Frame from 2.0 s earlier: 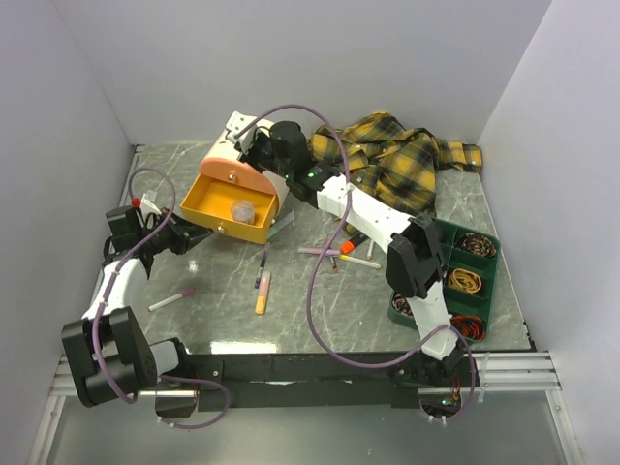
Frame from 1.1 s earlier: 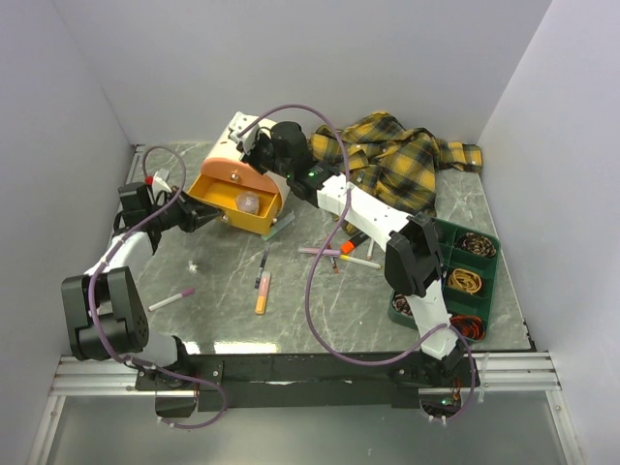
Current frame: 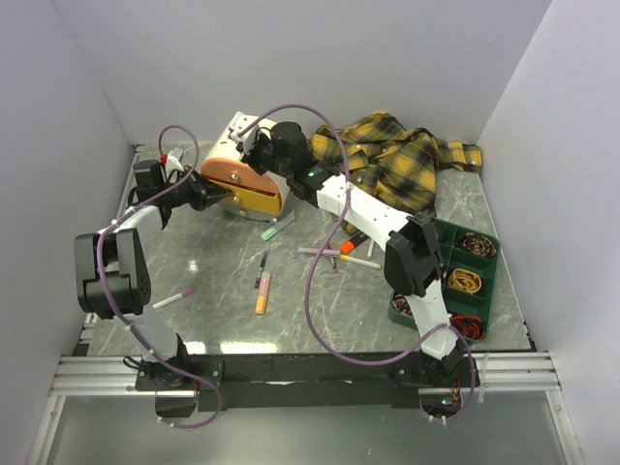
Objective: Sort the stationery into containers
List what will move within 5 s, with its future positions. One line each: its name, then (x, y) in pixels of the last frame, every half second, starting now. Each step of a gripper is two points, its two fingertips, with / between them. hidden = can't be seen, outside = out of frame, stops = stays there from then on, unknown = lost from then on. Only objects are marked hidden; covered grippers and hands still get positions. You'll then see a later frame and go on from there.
orange drawer: (240, 173) (240, 173) (240, 173) (240, 173) (240, 173) (240, 173) (240, 173) (240, 178) (237, 188) (233, 191) (232, 192)
robot's left gripper: (232, 192)/(232, 192) (234, 188)/(234, 188) (218, 190)/(222, 180) (225, 183)/(227, 174) (227, 178)/(228, 170) (232, 180)/(233, 172) (237, 179)/(237, 173) (233, 184)/(233, 180) (226, 207)/(227, 204) (222, 215)/(224, 211) (212, 222)/(218, 213)

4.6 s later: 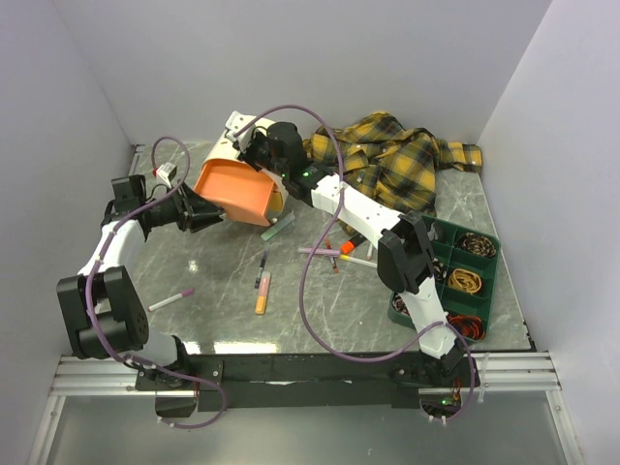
white marker with pink cap: (171, 299) (171, 299) (171, 299) (171, 299) (171, 299) (169, 297) hidden (206, 157) hidden (232, 199) (232, 199)
robot's left gripper: (222, 218)/(224, 210) (206, 218)/(213, 212) (173, 255)/(186, 264) (169, 271)/(180, 286) (173, 289)/(181, 303) (174, 295)/(174, 295) (167, 198)/(167, 198) (218, 154)/(218, 154) (232, 168)/(234, 177) (205, 127)/(226, 157) (148, 190)/(186, 197)
robot's right gripper: (238, 147)/(238, 147) (237, 147)/(237, 147) (240, 156)/(250, 141) (301, 168)/(314, 153) (306, 167)/(319, 152) (313, 165)/(327, 150) (327, 166)/(342, 153) (330, 172)/(344, 159) (342, 179)/(357, 166) (333, 202)/(347, 181) (324, 241)/(323, 224)

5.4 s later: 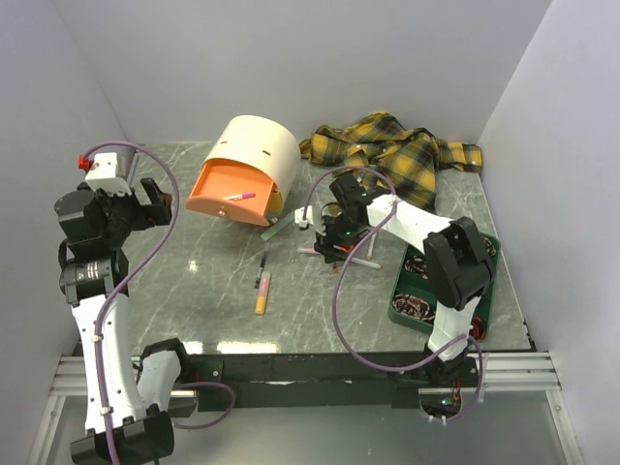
lilac highlighter: (319, 252) (316, 239) (310, 212) (298, 181) (257, 168) (237, 180) hidden hidden hidden hidden hidden
thin red pen: (330, 254) (330, 254) (330, 254) (330, 254) (330, 254) (330, 254) (330, 254) (330, 254) (330, 254) (330, 251) (325, 239)
robot's right gripper: (326, 262)/(325, 244) (324, 259)/(325, 245) (326, 239)/(326, 236) (307, 182)/(307, 179) (264, 177)/(265, 174) (246, 190)/(248, 181) (276, 199)/(284, 184) (321, 241)/(327, 238) (321, 246)/(326, 243) (322, 244)/(328, 242) (325, 237)/(325, 237)

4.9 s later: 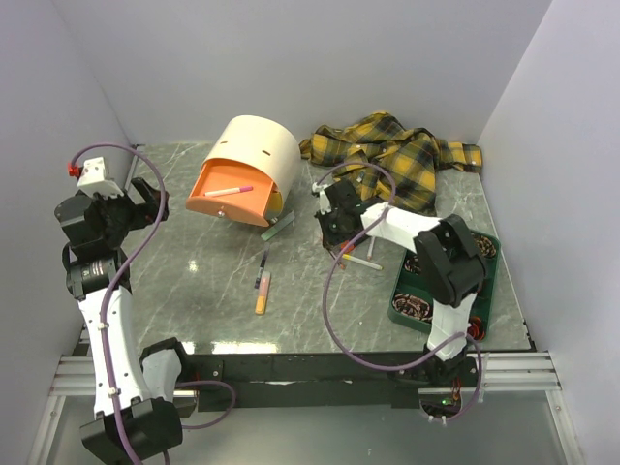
thin red pen: (332, 252) (296, 186) (256, 169) (241, 196) (239, 204) stops
white marker with yellow cap: (361, 262) (361, 262) (361, 262) (361, 262) (361, 262) (361, 261) (361, 260) (361, 259) (330, 210) (276, 174) (246, 184)
robot's right gripper: (326, 244)/(326, 244) (295, 174)/(295, 174) (248, 164)/(248, 164) (234, 179)/(241, 168) (327, 218)/(329, 204) (353, 259)/(353, 249) (358, 263)/(358, 253) (359, 260)/(359, 260) (326, 204)/(326, 204) (268, 167)/(268, 167) (239, 182)/(240, 179)

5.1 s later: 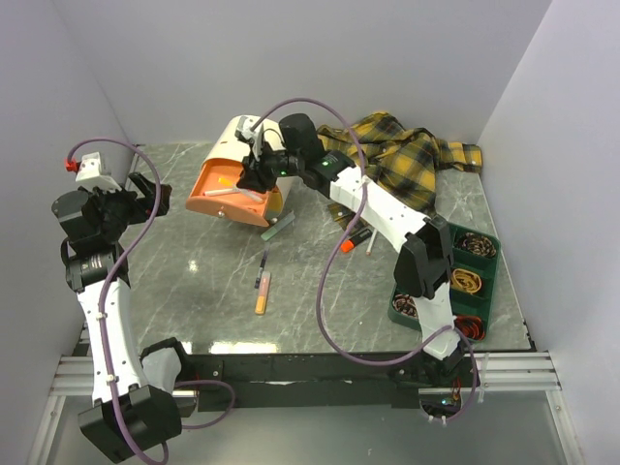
white marker with yellow cap: (240, 190) (238, 202) stops
black highlighter with orange cap: (356, 240) (356, 240) (356, 240) (356, 240) (356, 240) (352, 238) (338, 228) (300, 183) (259, 182) (226, 183) (225, 191)
robot's right gripper: (237, 185)/(240, 177) (295, 193)/(296, 168) (349, 242)/(340, 228) (357, 245)/(346, 234) (354, 251)/(345, 241) (352, 252)/(347, 246) (335, 235)/(332, 228) (277, 169)/(277, 160) (229, 176)/(230, 168) (219, 183)/(223, 165) (290, 171)/(295, 152)

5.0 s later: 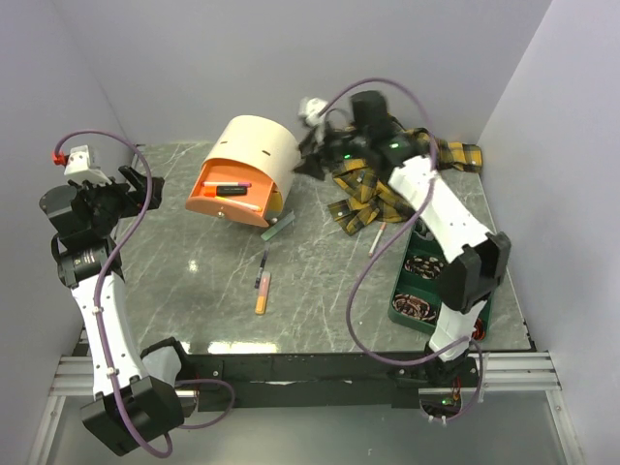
white marker with peach cap: (378, 239) (378, 239) (378, 239) (378, 239) (378, 241) (348, 217) (297, 179) (259, 169) (245, 183) (241, 197) (241, 198)
robot's left gripper: (128, 184)/(161, 178) (127, 181)/(160, 176) (129, 185)/(161, 179) (130, 186)/(162, 179) (131, 187)/(162, 180) (129, 188)/(160, 180) (128, 191)/(159, 183) (128, 197)/(161, 188) (130, 199)/(162, 190) (132, 198)/(164, 191) (158, 205)/(190, 208)
robot's right gripper: (291, 171)/(295, 151) (349, 212)/(360, 214) (359, 224)/(370, 229) (373, 233)/(383, 238) (379, 239)/(379, 239) (364, 207)/(364, 207) (287, 169)/(287, 169) (255, 174)/(255, 174) (246, 176)/(250, 172) (271, 208)/(275, 199) (306, 269)/(301, 256)

